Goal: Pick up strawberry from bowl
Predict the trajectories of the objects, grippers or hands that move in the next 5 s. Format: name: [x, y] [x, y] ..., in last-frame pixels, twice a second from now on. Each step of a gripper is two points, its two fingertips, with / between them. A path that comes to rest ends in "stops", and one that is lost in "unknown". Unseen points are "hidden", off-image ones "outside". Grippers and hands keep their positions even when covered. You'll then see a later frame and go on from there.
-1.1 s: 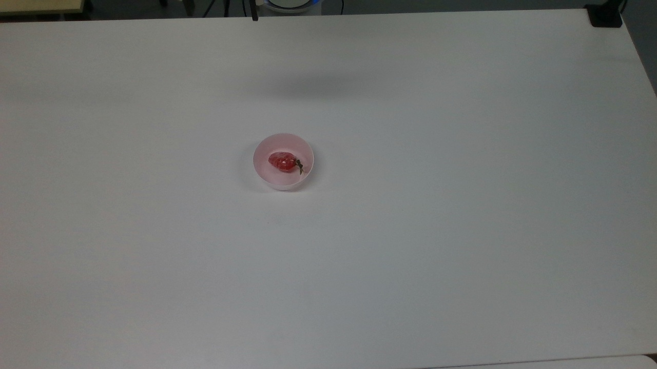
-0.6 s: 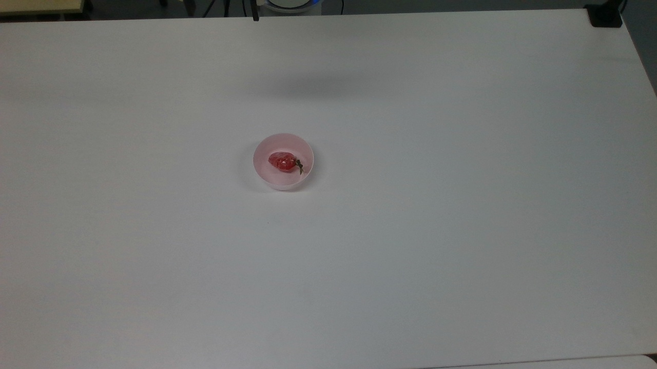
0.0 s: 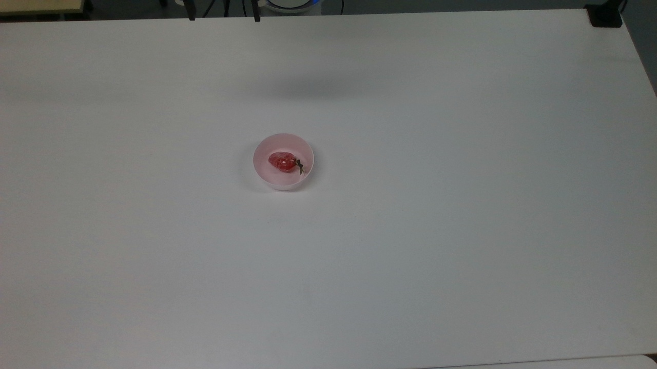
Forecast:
red toy strawberry: [285, 163] [285, 163] [285, 163] [285, 163] [285, 164] [284, 165] [282, 166] [281, 166] [279, 166] [278, 162] [249, 136]
black two-finger gripper: [192, 19]/[258, 22] [208, 85]/[261, 65] [240, 149]/[287, 129] [258, 163]/[303, 149] [266, 168]/[300, 155] [268, 164]/[294, 156] [264, 159]/[291, 153] [264, 164]/[292, 160] [267, 170]/[292, 169] [268, 167]/[290, 166] [239, 141]/[262, 140]

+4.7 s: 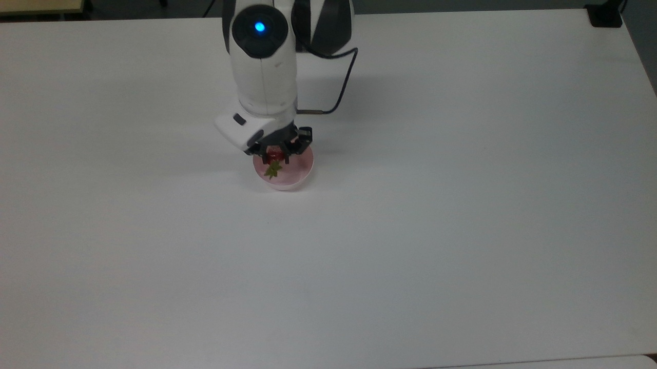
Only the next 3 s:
red toy strawberry: [274, 159] [224, 113] [194, 116] [194, 109] stops
black two-finger gripper: [265, 164]/[286, 164] [214, 118]/[237, 117] [183, 119]/[206, 118] [172, 115]/[209, 114] [163, 79]/[218, 83] [198, 26]/[259, 35] [224, 33]/[284, 43]

